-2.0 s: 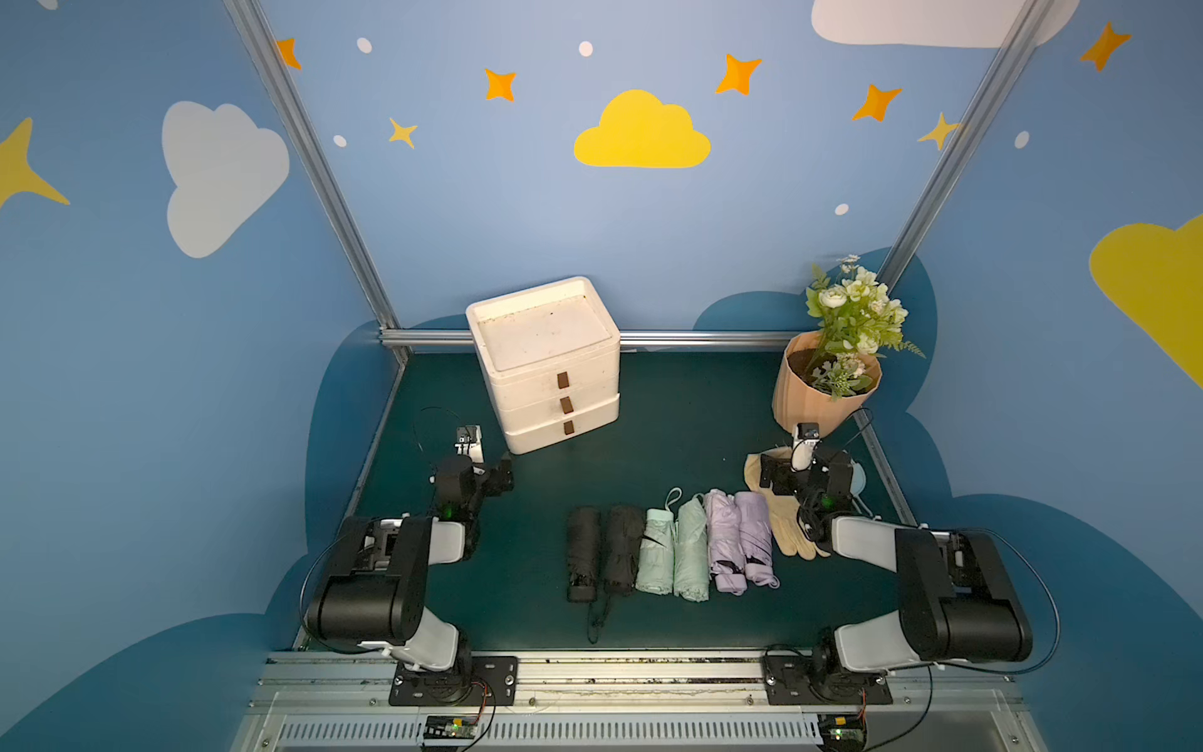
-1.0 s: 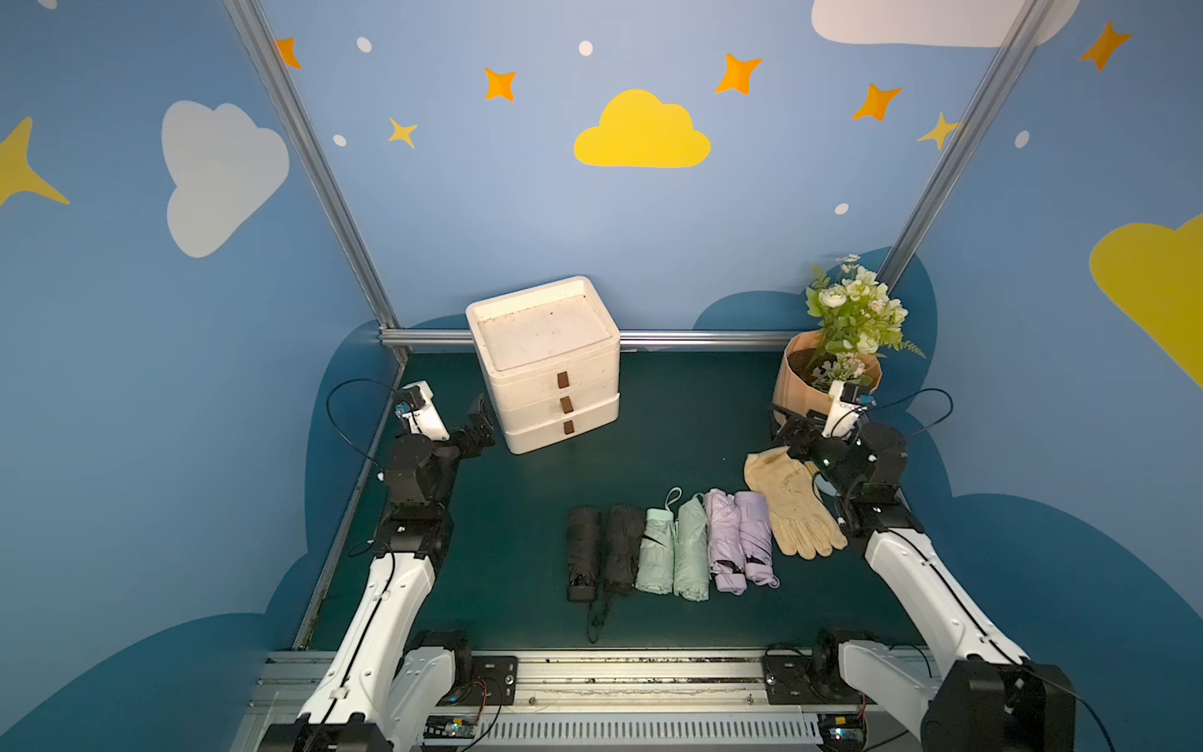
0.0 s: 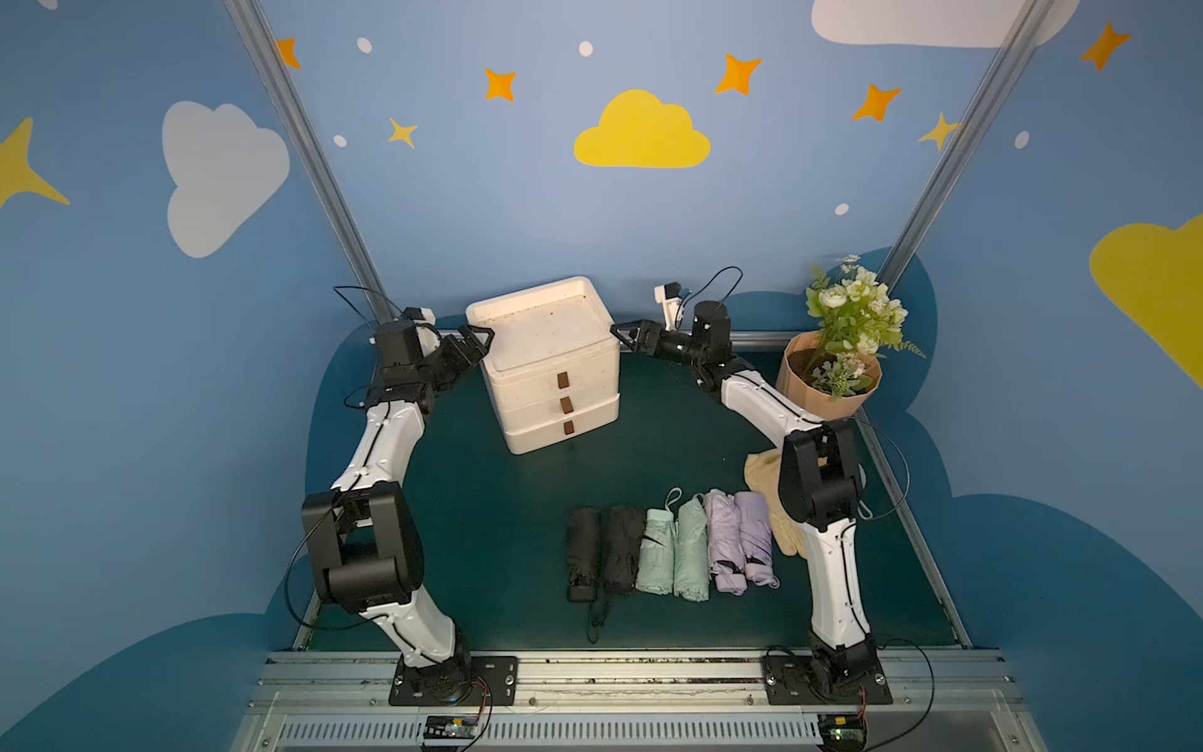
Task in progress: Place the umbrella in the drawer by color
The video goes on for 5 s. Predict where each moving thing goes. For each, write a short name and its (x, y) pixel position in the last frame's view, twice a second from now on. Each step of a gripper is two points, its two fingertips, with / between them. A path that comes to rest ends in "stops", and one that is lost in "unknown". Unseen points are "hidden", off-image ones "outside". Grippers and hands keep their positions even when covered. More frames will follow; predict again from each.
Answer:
white drawer cabinet: (545, 363) (552, 363) (588, 366) (612, 371) stops
white top drawer with brown tab: (553, 363) (560, 363) (596, 366) (621, 373) stops
robot's left gripper: (466, 357)/(491, 332) (484, 351)/(513, 328) (533, 367)/(569, 350) (560, 380)/(599, 368) (572, 340)/(615, 343) (609, 349)/(643, 351) stops
robot's right gripper: (611, 328)/(629, 333) (597, 337)/(615, 339) (638, 343)/(659, 345) (667, 351)/(690, 355) (671, 399)/(687, 404) (636, 396)/(648, 408) (631, 389)/(639, 399) stops

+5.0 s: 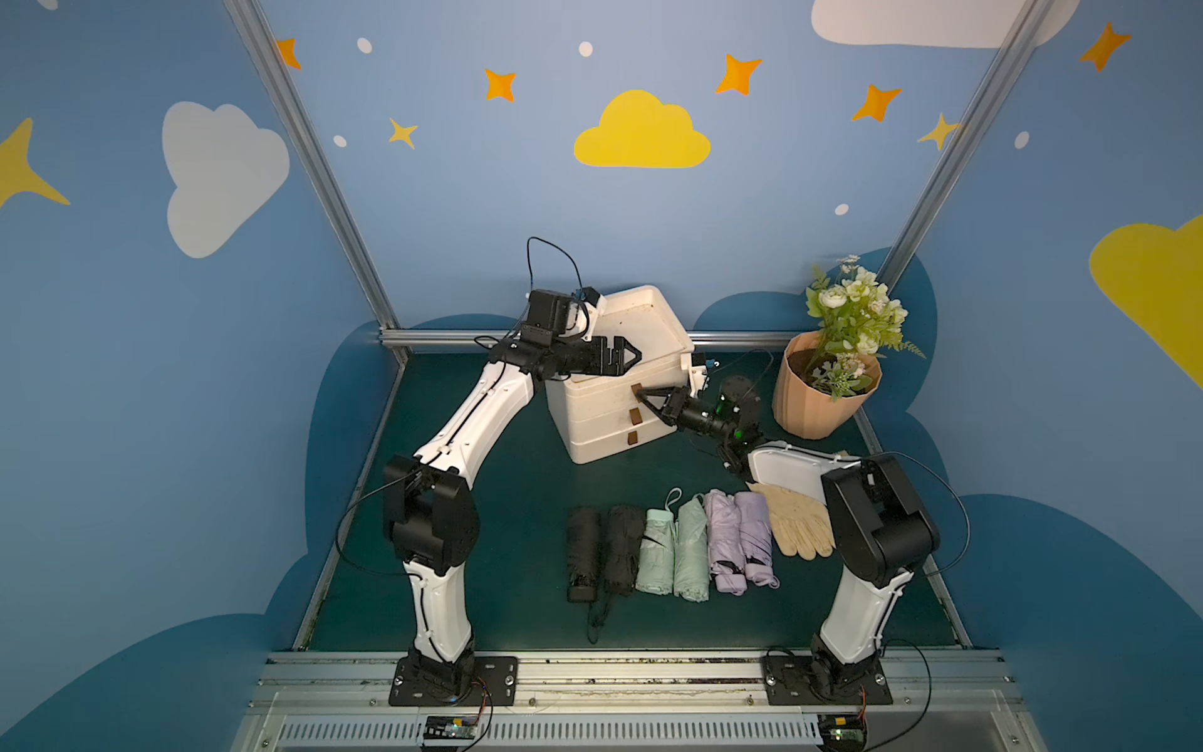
white top drawer with brown tab: (626, 376) (636, 396) (642, 408) stops
tightly folded purple umbrella: (756, 540) (756, 540) (756, 540) (756, 540) (756, 540) (756, 540) (756, 540) (752, 538) (757, 486) (727, 464) (711, 461)
robot's left gripper: (602, 355)/(638, 355) (600, 353)/(636, 353) (600, 353)/(636, 352) (598, 345)/(634, 344) (560, 361)/(601, 368) (529, 417)/(572, 417) (509, 422)/(555, 420) (507, 424)/(553, 422) (537, 423)/(579, 427) (650, 418)/(691, 437) (706, 425)/(744, 449)
robot's right gripper: (636, 394)/(636, 394) (652, 418)/(653, 419) (666, 437)/(667, 438) (679, 440)/(697, 444) (746, 489)/(790, 494) (749, 535)/(794, 540) (739, 538)/(775, 542) (739, 540)/(761, 541) (745, 494)/(766, 495) (708, 463)/(723, 456) (692, 466)/(708, 458)

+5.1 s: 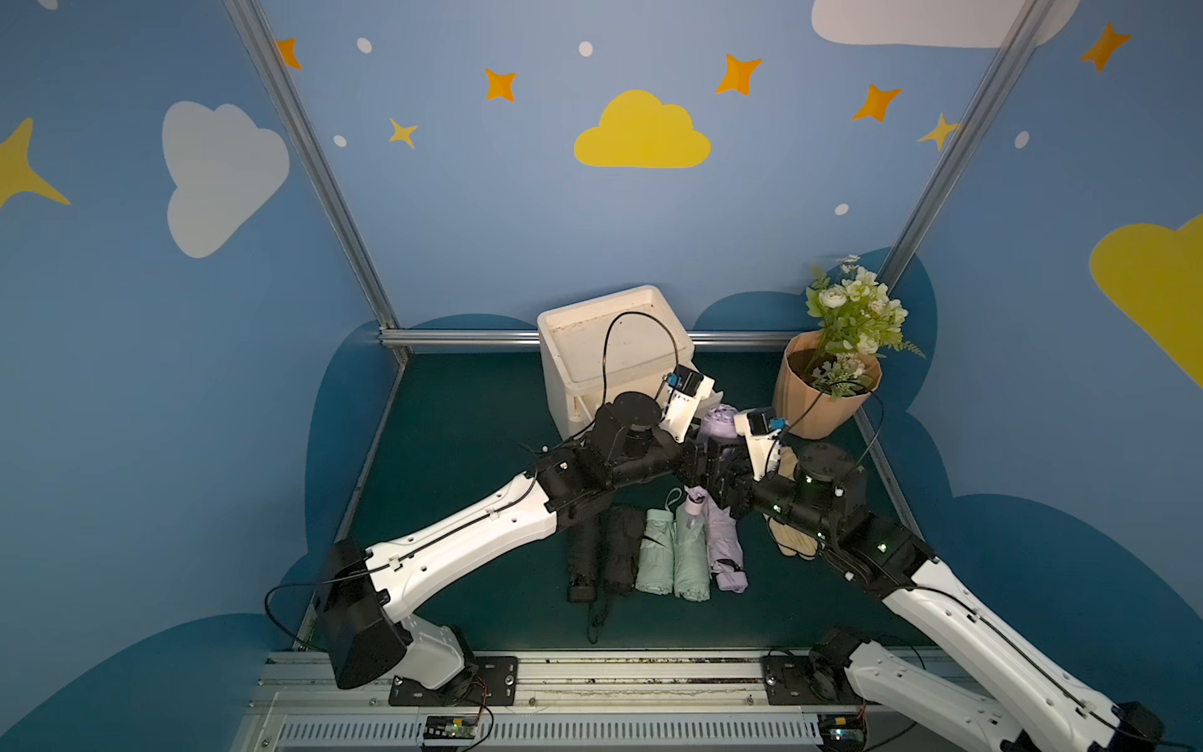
tightly folded purple umbrella: (709, 461) (710, 461) (662, 408) (665, 370) (666, 372) (664, 384) (665, 384) stops
robot's left gripper: (709, 425)/(744, 446) (714, 430)/(726, 438) (671, 380)/(683, 391) (684, 349)/(693, 361) (694, 372)/(699, 385) (686, 369)/(690, 382) (687, 366)/(690, 379) (687, 367)/(689, 380) (684, 362)/(689, 392) (673, 357)/(683, 400) (650, 332)/(670, 374)
robot's right gripper: (692, 465)/(707, 456) (690, 465)/(715, 452) (728, 455)/(765, 432) (709, 478)/(742, 466) (724, 464)/(757, 448) (730, 466)/(764, 451) (727, 455)/(757, 450) (708, 384)/(725, 389) (695, 373)/(707, 376) (690, 383)/(699, 385) (684, 377)/(694, 378)

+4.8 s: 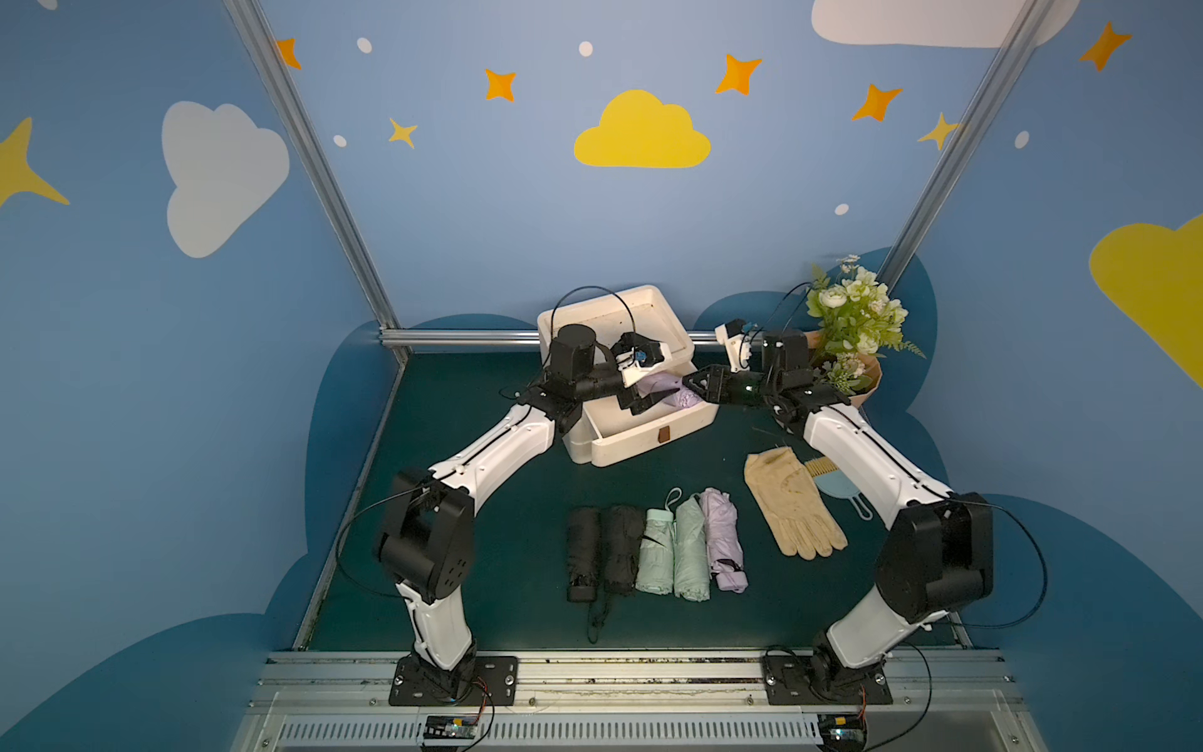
tightly folded purple umbrella: (673, 389) (673, 389) (673, 389) (673, 388) (673, 387) (673, 387) (673, 387) (673, 387) (669, 387) (649, 395) (630, 395)
robot's left gripper: (662, 344)/(677, 388) (622, 346)/(649, 384) (569, 370)/(608, 396) (561, 377)/(601, 400) (555, 386)/(595, 407) (531, 396)/(574, 410) (520, 405)/(563, 415) (516, 406)/(561, 415) stops
robot's right gripper: (683, 381)/(692, 382) (690, 376)/(706, 375) (689, 411)/(699, 409) (685, 403)/(694, 401) (686, 395)/(704, 390) (668, 390)/(694, 372) (670, 400)/(693, 375) (680, 395)/(687, 385) (682, 394)/(685, 389) (675, 403)/(676, 397) (651, 400)/(652, 394)

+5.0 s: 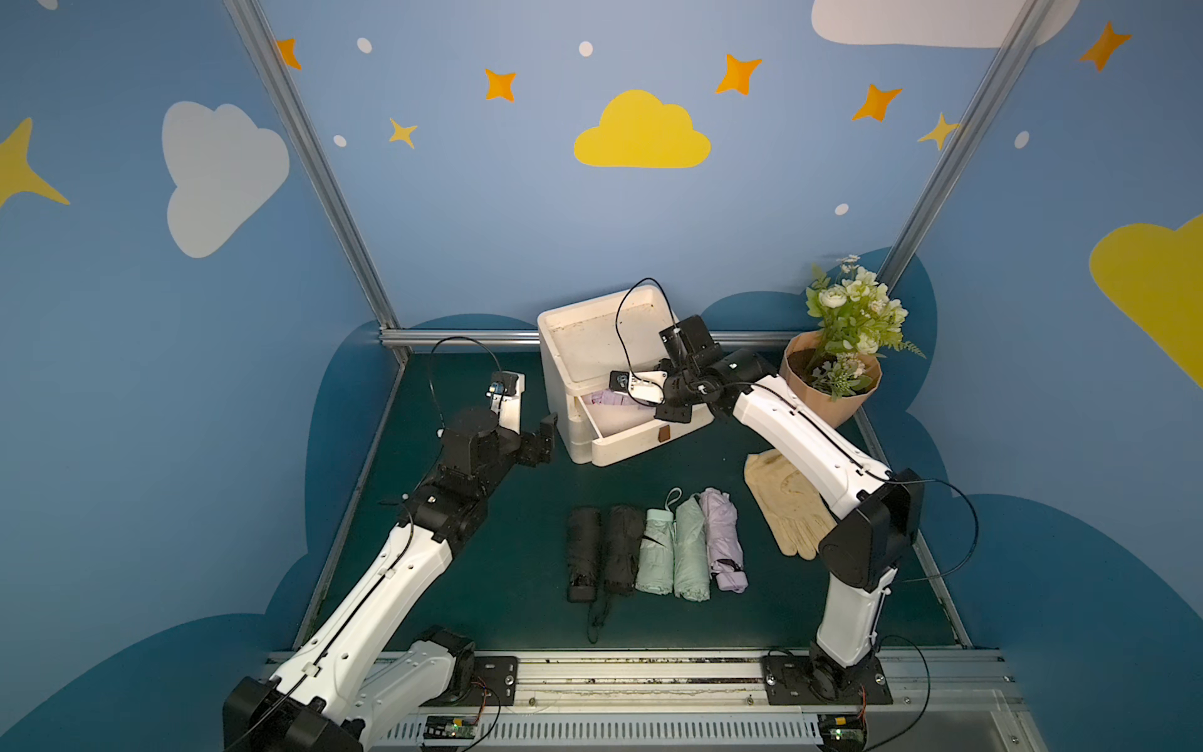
loosely folded purple umbrella: (724, 541) (724, 541) (724, 541) (724, 541) (724, 541) (724, 541) (729, 533) (728, 509) (705, 479) stops
robot's left gripper: (510, 407)/(555, 416) (508, 407)/(553, 415) (505, 407)/(552, 414) (511, 413)/(557, 416) (527, 454)/(565, 450) (531, 460)/(568, 454) (529, 458)/(567, 454) (555, 448)/(589, 445) (660, 440)/(693, 451) (689, 441)/(714, 457) (695, 447)/(716, 468)
robot's right gripper: (651, 400)/(652, 394) (659, 393)/(663, 372) (662, 393)/(669, 367) (696, 397)/(734, 361) (714, 514)/(757, 507) (706, 547)/(742, 549) (712, 546)/(734, 547) (721, 509)/(736, 508) (693, 487)/(702, 478) stops

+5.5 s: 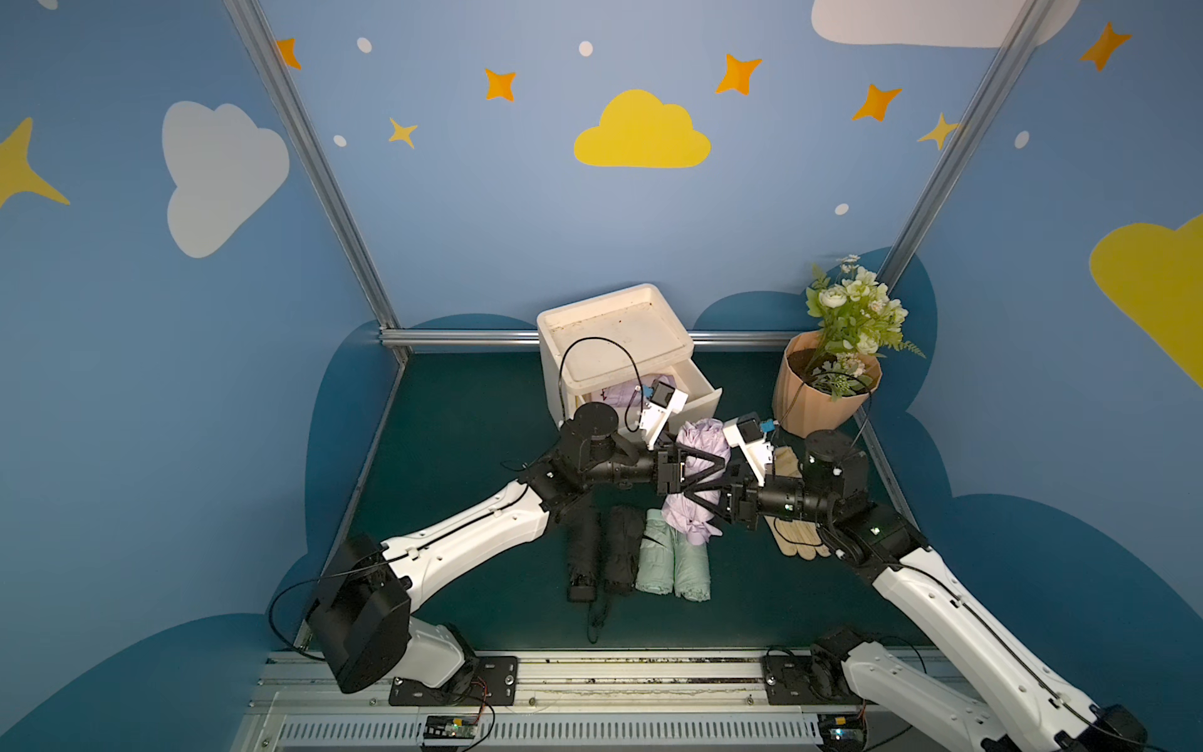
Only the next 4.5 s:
loosely folded purple umbrella: (697, 481) (686, 468) (673, 367) (649, 389) (645, 395) (643, 399) stops
robot's left gripper: (713, 455)/(723, 465) (703, 439)/(713, 450) (686, 343)/(698, 360) (664, 366)/(672, 381) (655, 385)/(661, 400) (655, 382)/(662, 398) (650, 374)/(662, 402) (654, 375)/(663, 393) (656, 389)/(661, 399) (653, 392)/(657, 401)
robot's right gripper: (686, 491)/(692, 479) (703, 487)/(720, 460) (723, 484)/(754, 458) (721, 493)/(753, 469) (718, 496)/(749, 474) (715, 492)/(746, 471) stops

